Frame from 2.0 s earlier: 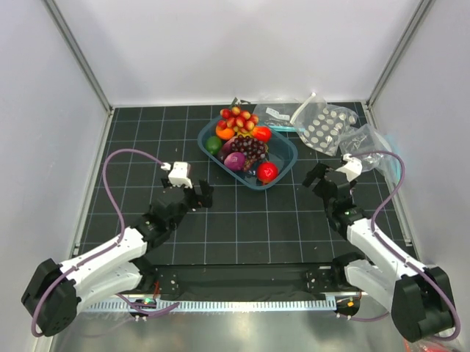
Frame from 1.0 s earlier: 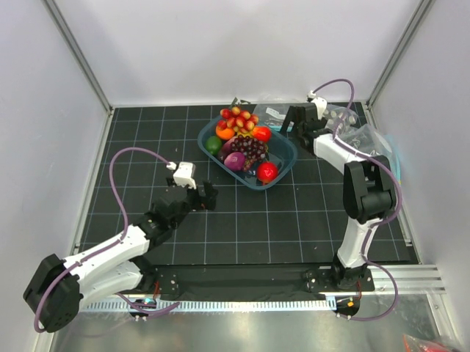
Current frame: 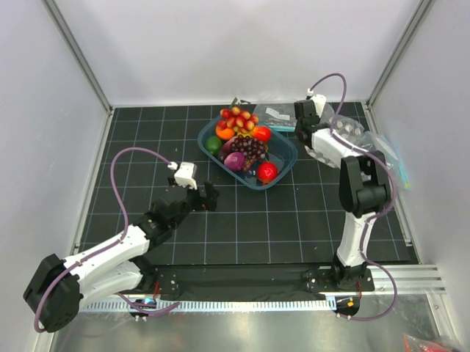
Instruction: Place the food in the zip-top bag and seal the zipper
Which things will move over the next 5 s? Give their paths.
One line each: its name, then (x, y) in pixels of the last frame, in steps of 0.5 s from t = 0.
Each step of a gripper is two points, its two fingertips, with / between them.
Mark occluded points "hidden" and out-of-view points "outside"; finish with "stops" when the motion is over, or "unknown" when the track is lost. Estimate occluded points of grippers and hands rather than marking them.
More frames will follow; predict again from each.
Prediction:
polka-dot zip-top bag: (332, 135) (307, 139) (263, 155) (248, 165) (242, 172) (238, 176) (237, 182) (240, 191) stops
robot's left gripper: (195, 187)/(218, 191) (199, 187)/(222, 193) (201, 185)/(224, 192) (193, 181)/(216, 180) (208, 186)/(225, 180) (212, 187)/(221, 182) (218, 187)/(222, 186) (219, 183)/(219, 183) stops
robot's right gripper: (304, 131)/(306, 132) (302, 130)/(304, 130) (266, 167)/(267, 166) (252, 197)/(253, 196) (246, 203)/(247, 202) (246, 209)/(247, 208) (244, 212)/(245, 211) (237, 205)/(245, 196) (222, 205)/(233, 194) (218, 200)/(228, 191) (227, 192)/(227, 192)

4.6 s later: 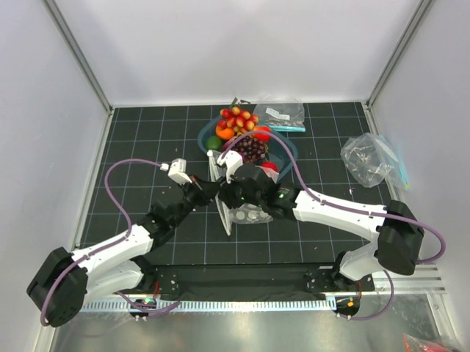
polka-dot zip-top bag: (241, 192) (241, 189) (211, 191) (189, 194) (192, 195) (211, 190) (220, 184) (215, 184) (201, 184) (193, 181) (192, 181)
robot's left gripper: (220, 183)/(220, 183) (219, 183)/(219, 183) (197, 176)/(197, 176) (160, 173)/(160, 173) (179, 178)/(179, 178) (202, 172)/(202, 172) (213, 162)/(213, 162) (205, 165)/(205, 165) (190, 156)/(190, 156) (173, 151)/(173, 151) (202, 165)/(202, 165)
robot's right gripper: (219, 197)/(225, 192) (229, 189)/(229, 189) (216, 188)/(216, 188) (187, 183)/(187, 183) (202, 181)/(202, 181) (230, 173)/(230, 173) (243, 172)/(250, 171) (253, 167)/(271, 166) (255, 166)/(279, 166) (255, 171)/(277, 170) (256, 174)/(272, 173)

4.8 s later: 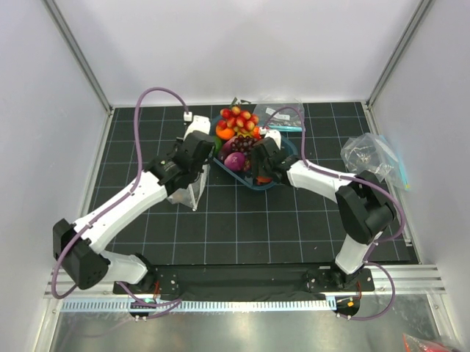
polka-dot zip-top bag: (190, 180) (194, 182) (197, 185) (201, 188) (206, 185) (210, 184) (215, 184) (219, 182) (217, 180) stops
round red fruit: (264, 173) (252, 176) (240, 178) (227, 181) (222, 187) (223, 183) (225, 179) (220, 188) (215, 193) (214, 194) (219, 193)
robot's left gripper: (190, 158)/(190, 158) (206, 166)/(206, 166) (214, 170)/(214, 170) (216, 173)/(216, 173) (219, 168)/(219, 168) (227, 170)/(227, 170) (230, 168)/(230, 168) (221, 161)/(221, 161) (215, 160)/(215, 160) (213, 160)/(213, 160) (205, 159)/(205, 159)
robot's right gripper: (257, 172)/(273, 170) (258, 170)/(275, 168) (245, 169)/(259, 165) (226, 184)/(239, 177) (217, 193)/(229, 186) (218, 186)/(232, 180) (220, 180)/(235, 175) (223, 181)/(242, 175) (229, 172)/(245, 169) (234, 182)/(243, 181) (223, 166)/(224, 166)

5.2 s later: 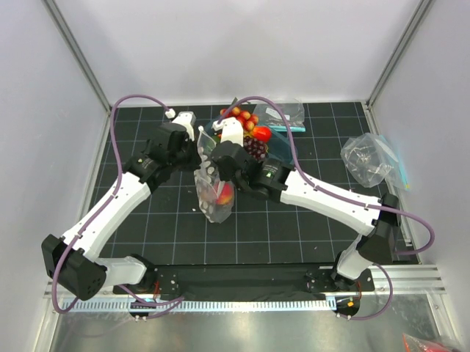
polka-dot zip-top bag: (214, 179) (197, 170) (195, 168) (192, 167) (192, 167) (191, 168) (186, 170) (186, 172) (185, 174) (181, 175) (184, 178)
round red fruit: (222, 193) (203, 181) (198, 181) (193, 182) (192, 182) (192, 183) (186, 185) (186, 187) (186, 188) (181, 189) (184, 192)
robot's left gripper: (200, 160)/(200, 160) (175, 153)/(175, 153) (172, 152)/(172, 152) (174, 152)/(174, 152) (174, 152)/(175, 152) (176, 153)/(177, 153) (178, 158)/(178, 158) (173, 160)/(173, 160) (175, 161)/(175, 161) (173, 158)/(173, 158) (180, 163)/(180, 163)
robot's right gripper: (224, 161)/(224, 161) (222, 165)/(222, 165) (213, 176)/(231, 170) (227, 170)/(251, 165) (232, 157)/(257, 157) (237, 151)/(260, 160) (233, 141)/(253, 154) (230, 152)/(250, 164) (229, 154)/(247, 165) (231, 157)/(245, 167) (240, 157)/(248, 162)

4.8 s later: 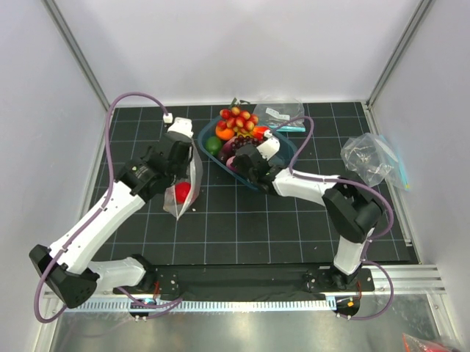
polka-dot zip-top bag: (183, 178) (186, 178) (187, 178) (187, 178) (187, 179) (188, 180) stops
round red fruit: (183, 192) (186, 192) (188, 192) (189, 191) (189, 191) (189, 192) (189, 192) (191, 192) stops
purple onion: (236, 164) (237, 164) (238, 164) (243, 164) (236, 157) (215, 169) (200, 182) (197, 188) (198, 196) (190, 202) (184, 203)
robot's left gripper: (178, 164)/(178, 164) (181, 162)/(181, 162) (180, 162)/(180, 162) (181, 164)/(181, 164) (181, 165)/(181, 165) (182, 163)/(182, 163) (185, 164)/(185, 164) (188, 166)/(188, 166) (188, 166)/(188, 166) (187, 168)/(187, 168) (185, 169)/(185, 169)
robot's right gripper: (236, 159)/(247, 165) (238, 151)/(259, 161) (233, 158)/(253, 169) (237, 162)/(251, 170) (230, 150)/(245, 151) (205, 176)/(220, 165) (190, 189)/(204, 176) (185, 191)/(200, 177) (184, 189)/(205, 173) (194, 181)/(217, 167) (224, 158)/(248, 155)

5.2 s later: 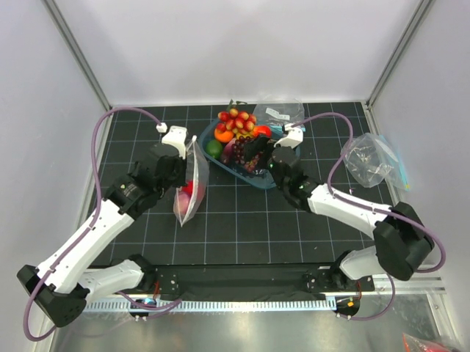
blue plastic tub: (250, 152) (249, 152) (244, 146) (242, 142) (243, 143) (243, 143) (243, 143) (243, 143) (243, 143) (245, 145) (252, 152)
dark purple grape bunch: (250, 150) (249, 149) (244, 145) (244, 144) (254, 154) (261, 162) (261, 164) (262, 164) (264, 165) (267, 169) (261, 177)
red-yellow lychee bunch: (236, 120) (236, 120) (232, 115) (230, 113) (229, 116) (229, 116) (229, 116) (229, 116) (229, 116) (231, 118) (242, 121)
orange fruit: (223, 134) (223, 134) (220, 129) (218, 126) (218, 130) (218, 130) (218, 130) (218, 130) (218, 130) (221, 132) (234, 132)
green lime: (214, 148) (213, 148) (209, 142) (208, 139) (210, 142) (210, 142) (210, 142) (210, 142) (210, 143) (212, 144) (220, 141)
red-orange tomato: (261, 133) (261, 133) (257, 127) (254, 125) (256, 127) (256, 127) (256, 127) (256, 127) (256, 127) hidden hidden
purple eggplant: (228, 151) (227, 151) (223, 145) (223, 142) (226, 144) (226, 144) (226, 144) (226, 144) (226, 145) (228, 147) (234, 149)
yellow fruit: (245, 135) (245, 135) (240, 130) (238, 128) (240, 131) (240, 131) (240, 131) (240, 131) (240, 132) (242, 133) (253, 139)
light red grape bunch: (251, 158) (251, 158) (247, 153) (246, 149) (250, 149) (250, 149) (250, 149) (250, 149) (250, 149) (251, 152) (252, 160)
robot's right gripper: (245, 145)/(267, 150) (251, 147)/(270, 156) (242, 142)/(261, 150) (252, 156)/(255, 157) (259, 150)/(261, 150) (261, 148)/(268, 148) (267, 151)/(283, 155) (260, 139)/(283, 148) (256, 149)/(281, 148) (260, 163)/(285, 160) (262, 170)/(265, 169)

